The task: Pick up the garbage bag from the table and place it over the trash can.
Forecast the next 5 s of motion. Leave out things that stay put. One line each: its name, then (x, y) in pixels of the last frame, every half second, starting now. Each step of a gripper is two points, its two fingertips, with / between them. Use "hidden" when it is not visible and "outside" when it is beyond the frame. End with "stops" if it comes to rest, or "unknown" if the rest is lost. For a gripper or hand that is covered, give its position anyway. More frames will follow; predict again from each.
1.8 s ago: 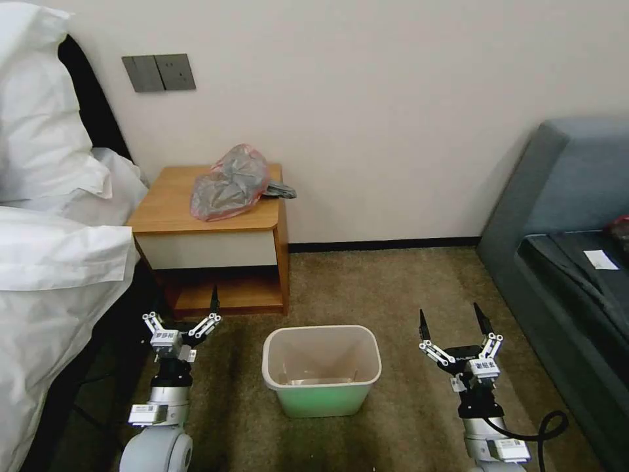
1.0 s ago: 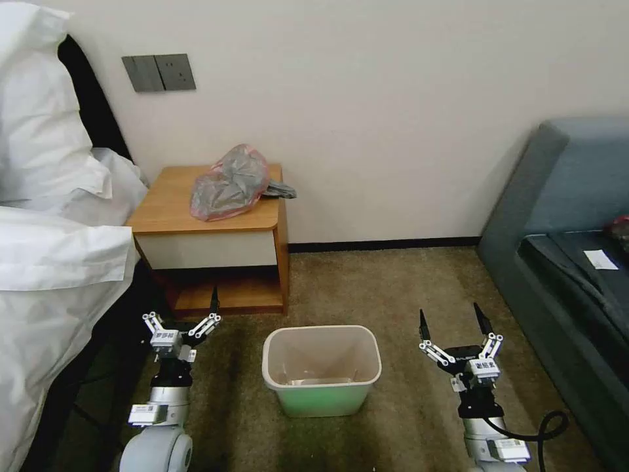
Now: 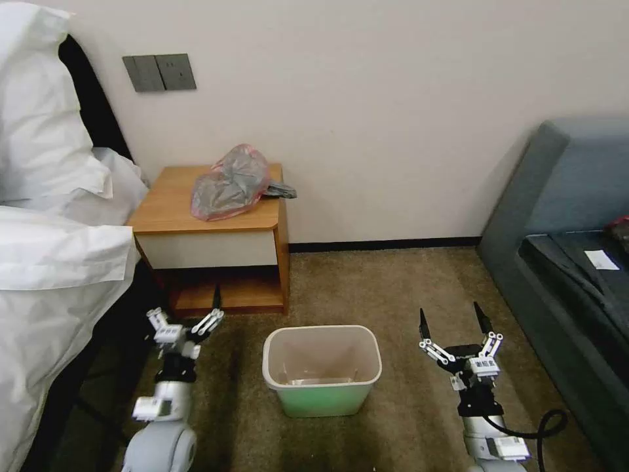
gray garbage bag with red trim: (235, 184) (235, 184) (235, 184) (235, 184) (235, 184) (235, 184) (235, 184) (235, 184) (235, 183) (238, 183) (242, 203)
robot's left gripper: (168, 283)/(217, 284) (229, 253)/(273, 254) (189, 249)/(237, 249) (168, 262)/(217, 257) (176, 275)/(223, 268) (174, 275)/(221, 267) (174, 281)/(221, 272) (176, 290)/(222, 281) (174, 287)/(221, 278) (164, 285)/(212, 277) (72, 292)/(127, 274)
robot's right gripper: (477, 306)/(424, 312) (477, 265)/(424, 265) (464, 242)/(412, 249) (398, 198)/(362, 223) (330, 177)/(313, 210) (304, 168)/(292, 201) (291, 171)/(282, 204) (288, 169)/(282, 196) (285, 180)/(283, 189) (288, 182)/(287, 182) (291, 202)/(291, 202)

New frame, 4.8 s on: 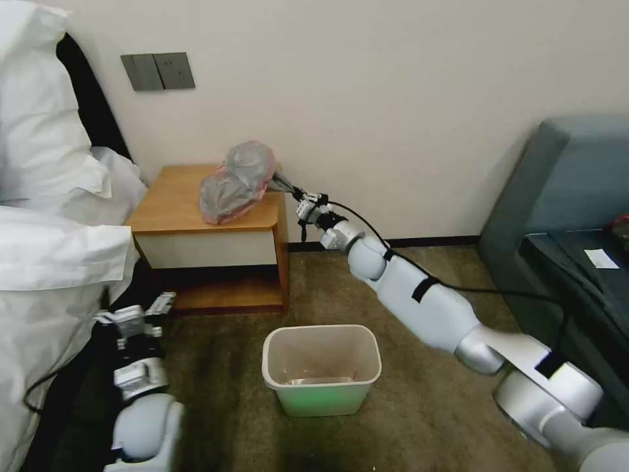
gray garbage bag with red trim: (241, 183) (243, 232) (245, 281) (250, 321) (258, 347) (263, 361) (269, 361) (274, 359) stops
robot's left gripper: (110, 287)/(162, 273) (56, 294)/(114, 275) (60, 294)/(116, 274) (58, 296)/(113, 276) (63, 296)/(117, 277) (70, 295)/(124, 276) (83, 294)/(135, 276) (110, 289)/(159, 273) (193, 292)/(236, 282) (213, 293)/(260, 293) (237, 315)/(279, 318)
robot's right gripper: (291, 185)/(291, 185) (297, 228)/(296, 228) (301, 262)/(301, 262) (306, 316)/(306, 316) (314, 330)/(314, 330) (320, 339)/(320, 340) (329, 328)/(327, 353) (350, 296)/(343, 342) (364, 257)/(338, 300) (380, 261)/(347, 298) (380, 263)/(345, 300)

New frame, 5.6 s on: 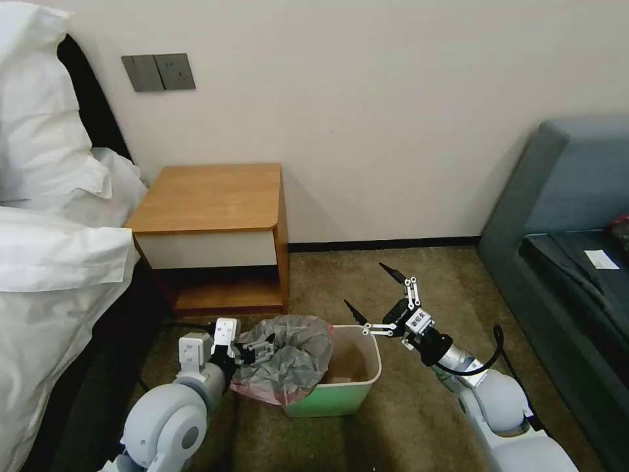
gray garbage bag with red trim: (278, 360) (282, 363) (286, 364) (290, 366) (292, 372) (293, 372) (287, 334) (269, 310) (261, 300) stops
green trash can: (321, 371) (321, 371) (321, 371) (321, 371) (318, 374) (316, 380) (310, 336) (296, 310) (291, 300) stops
robot's left gripper: (233, 332)/(275, 333) (235, 343)/(275, 344) (238, 349)/(277, 349) (248, 356)/(281, 357) (266, 359)/(279, 360) (268, 357)/(271, 357) (255, 319)/(257, 319) (234, 294)/(237, 293) stops
robot's right gripper: (383, 265)/(348, 301) (380, 269)/(346, 305) (376, 272)/(342, 308) (377, 274)/(343, 311) (377, 275)/(343, 312) (377, 272)/(343, 309) (386, 252)/(341, 277) (352, 252)/(307, 276) (336, 285)/(299, 296) (331, 278)/(297, 284) (321, 283)/(287, 288)

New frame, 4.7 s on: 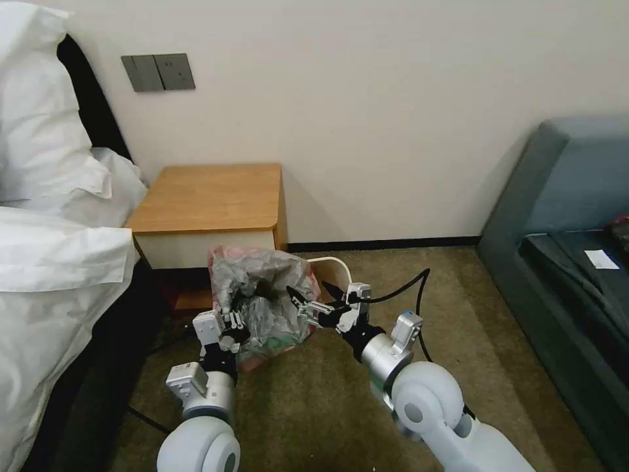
gray garbage bag with red trim: (261, 302) (262, 304) (261, 305) (264, 305) (272, 302) (280, 300) stops
robot's right gripper: (325, 283)/(291, 287) (317, 283)/(287, 288) (303, 283)/(292, 284) (299, 283)/(299, 283) (323, 269)/(322, 269) (344, 265)/(344, 265) (355, 271)/(355, 271) (355, 276)/(355, 276) (365, 268)/(349, 272) (380, 254)/(340, 268) (382, 254)/(344, 283)

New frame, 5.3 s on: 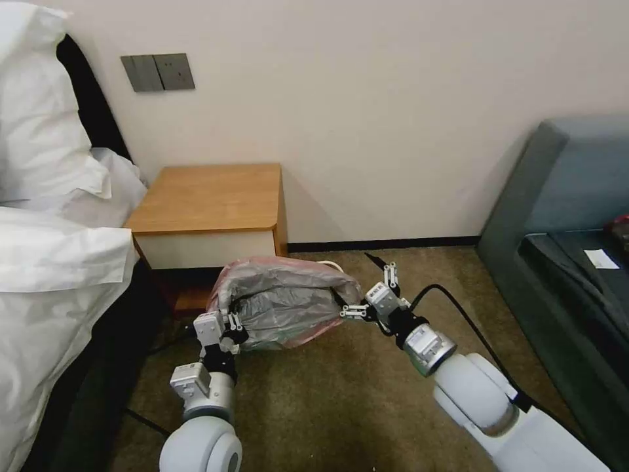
robot's left gripper: (230, 295)/(232, 295) (232, 298)/(234, 297) (233, 300)/(235, 299) (233, 299)/(235, 298) (232, 299)/(235, 299) (232, 294)/(234, 293) (234, 291)/(236, 290) (232, 282)/(235, 281) (236, 292)/(238, 291) (237, 293)/(239, 292) (234, 287)/(236, 286)
robot's right gripper: (369, 255)/(334, 288) (350, 252)/(319, 288) (342, 258)/(321, 281) (334, 269)/(331, 273) (337, 265)/(337, 265) (350, 263)/(350, 263) (356, 263)/(354, 264) (367, 254)/(346, 273) (383, 229)/(343, 258) (387, 232)/(351, 262) (396, 237)/(358, 266)

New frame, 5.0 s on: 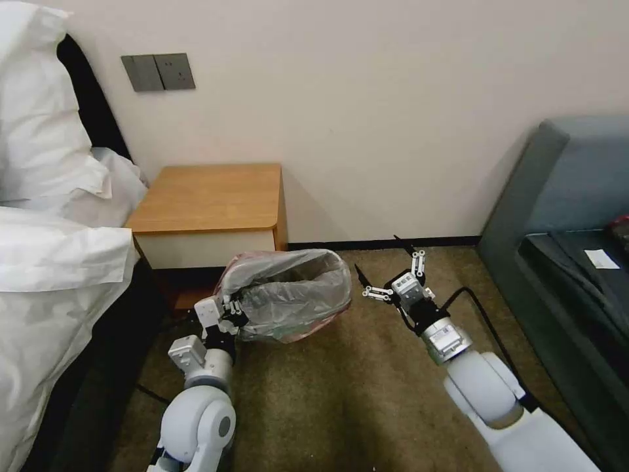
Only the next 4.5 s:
robot's right gripper: (396, 237)/(358, 266) (395, 259)/(350, 267) (360, 298)/(322, 297) (357, 325)/(321, 318) (350, 321)/(317, 314) (343, 324)/(311, 330) (340, 324)/(320, 337) (334, 317)/(317, 330) (332, 315)/(319, 325) (328, 317)/(324, 320)

